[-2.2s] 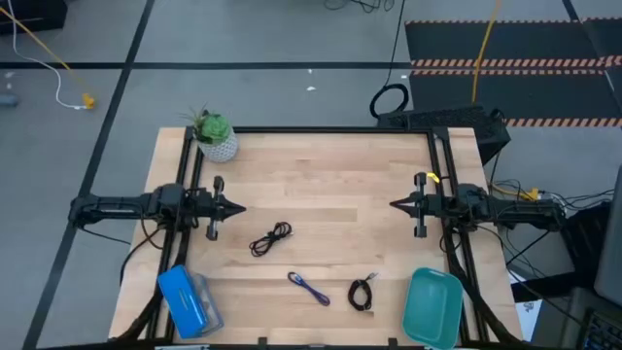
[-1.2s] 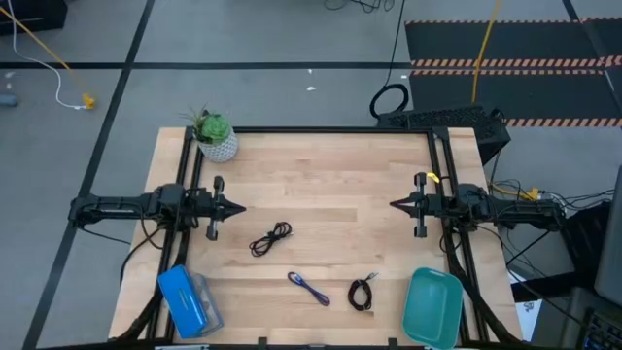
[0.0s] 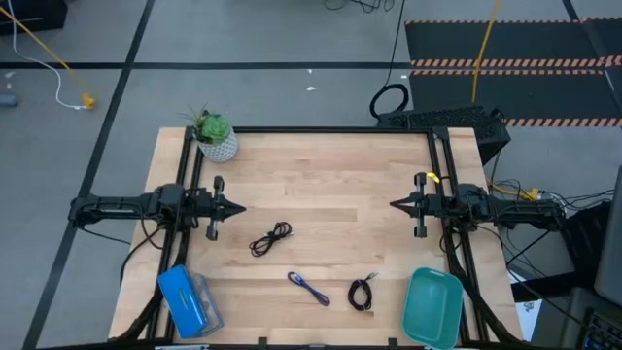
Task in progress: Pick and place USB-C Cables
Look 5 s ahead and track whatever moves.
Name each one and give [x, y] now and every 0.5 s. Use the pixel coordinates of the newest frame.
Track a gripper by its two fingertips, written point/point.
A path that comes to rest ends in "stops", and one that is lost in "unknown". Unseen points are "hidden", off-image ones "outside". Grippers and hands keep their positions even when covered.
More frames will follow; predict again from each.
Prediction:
robot's left gripper: [246, 210]/[246, 210] [246, 210]/[246, 210] [246, 210]/[246, 210] [246, 210]/[246, 210] [246, 210]/[246, 210] [246, 210]/[246, 210] [246, 210]/[246, 210] [246, 209]/[246, 210] [231, 195]/[231, 196] [226, 175]/[226, 176] [239, 171]/[239, 171]
robot's right gripper: [389, 205]/[389, 205] [389, 205]/[389, 205] [390, 204]/[390, 204] [398, 195]/[398, 195] [407, 181]/[407, 181] [413, 164]/[413, 164] [411, 158]/[411, 158] [408, 159]/[408, 159] [407, 159]/[407, 159] [407, 159]/[407, 159] [403, 166]/[403, 166]

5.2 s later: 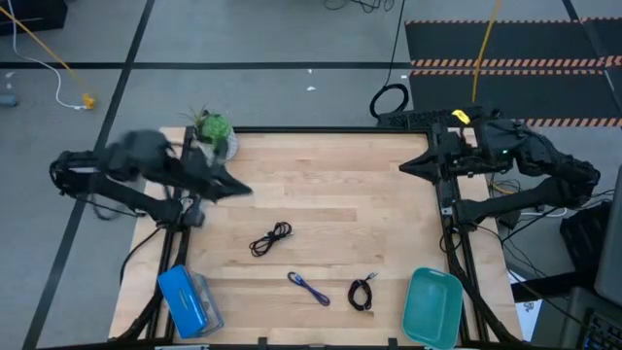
robot's left gripper: [258, 196]/[258, 196] [297, 224]/[297, 224] [302, 229]/[302, 229] [302, 229]/[302, 230] [302, 229]/[302, 230] [303, 240]/[303, 240] stops
robot's right gripper: [398, 170]/[398, 170] [373, 204]/[373, 204] [367, 229]/[367, 229] [370, 258]/[370, 258] [363, 278]/[363, 278] [363, 305]/[363, 304] [360, 313]/[360, 302] [362, 312]/[361, 300] [362, 313]/[361, 301] [362, 307]/[362, 303] [364, 307]/[363, 305]

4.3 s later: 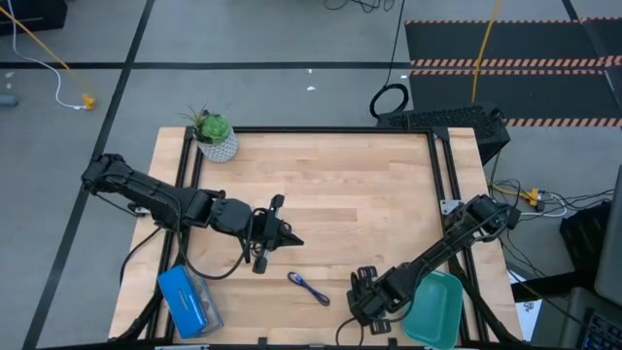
robot's left gripper: [304, 243]/[304, 243] [304, 243]/[304, 243] [304, 243]/[304, 243] [304, 243]/[304, 243] [301, 250]/[301, 250] stops
robot's right gripper: [363, 310]/[361, 301] [362, 306]/[362, 304] [363, 311]/[363, 309] [366, 314]/[366, 312] [381, 317]/[381, 315] [390, 307]/[390, 305] [406, 322]/[407, 320] [432, 343]/[432, 340] outside/[451, 348] [453, 318]/[453, 315] [442, 324]/[443, 322]

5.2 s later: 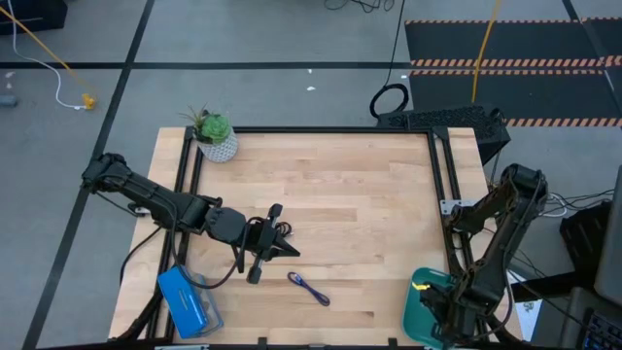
robot's left gripper: [300, 255]/[300, 255] [300, 255]/[300, 255] [300, 255]/[300, 255] [300, 255]/[300, 255] [300, 254]/[300, 254] [296, 265]/[296, 265] [297, 284]/[297, 284] [297, 279]/[297, 279] [297, 275]/[297, 275] [299, 272]/[299, 272] [287, 240]/[287, 240]
robot's right gripper: [441, 321]/[442, 319] [428, 317]/[429, 316] [425, 316]/[426, 314] [422, 316]/[424, 312] [419, 323]/[422, 316] [421, 330]/[425, 321] [428, 323]/[430, 315] [436, 288]/[439, 282] [412, 262]/[414, 256] [405, 259]/[407, 253] [403, 264]/[405, 258]

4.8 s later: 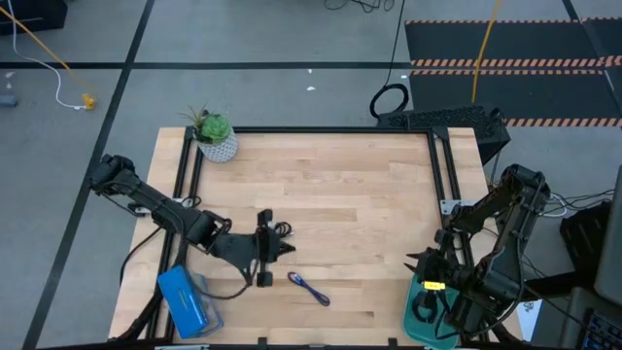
figure-eight bundled black cable: [270, 238] [270, 238] [270, 238] [270, 238] [268, 234] [273, 234] [286, 235] [299, 245] [306, 255] [310, 253] [317, 253]
robot's left gripper: [295, 248]/[295, 248] [270, 232]/[272, 236] [261, 233]/[266, 242] [256, 233]/[261, 242] [257, 233]/[261, 241] [261, 235]/[262, 237] [275, 236]/[275, 237] [291, 244]/[292, 246] [297, 252]/[297, 254] [302, 250]/[302, 252] [309, 250]/[309, 252]
robot's right gripper: [404, 262]/[406, 255] [402, 266]/[404, 259] [402, 266]/[404, 259] [402, 266]/[404, 259] [402, 267]/[403, 260] [402, 267]/[403, 260] [402, 267]/[403, 260] [402, 267]/[403, 260] [400, 270]/[401, 263] [384, 277]/[385, 270] [373, 289]/[373, 280]

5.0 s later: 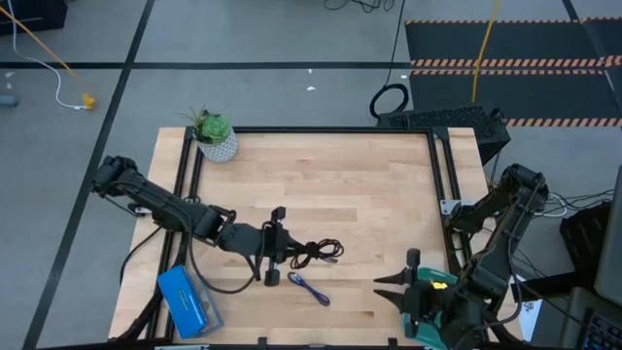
figure-eight bundled black cable: [317, 253] [326, 265] [333, 279] [331, 278] [331, 279] [329, 279] [327, 280] [325, 283] [323, 288] [328, 293] [336, 297]
robot's left gripper: [309, 250]/[309, 252] [318, 262]/[318, 263] [328, 272]/[327, 274] [327, 273]/[326, 274] [325, 273]/[325, 275] [325, 273]/[324, 275] [325, 273]/[323, 277] [316, 272]/[307, 295] [300, 289]/[291, 308] [290, 291]/[283, 307] [284, 294]/[277, 311]
robot's right gripper: [373, 289]/[373, 280] [373, 300]/[375, 279] [355, 304]/[356, 289] [343, 300]/[345, 288] [347, 294]/[350, 283] [341, 279]/[343, 272] [340, 280]/[341, 278] [341, 282]/[341, 281] [341, 283]/[342, 282] [341, 292]/[342, 291] [354, 294]/[354, 293]

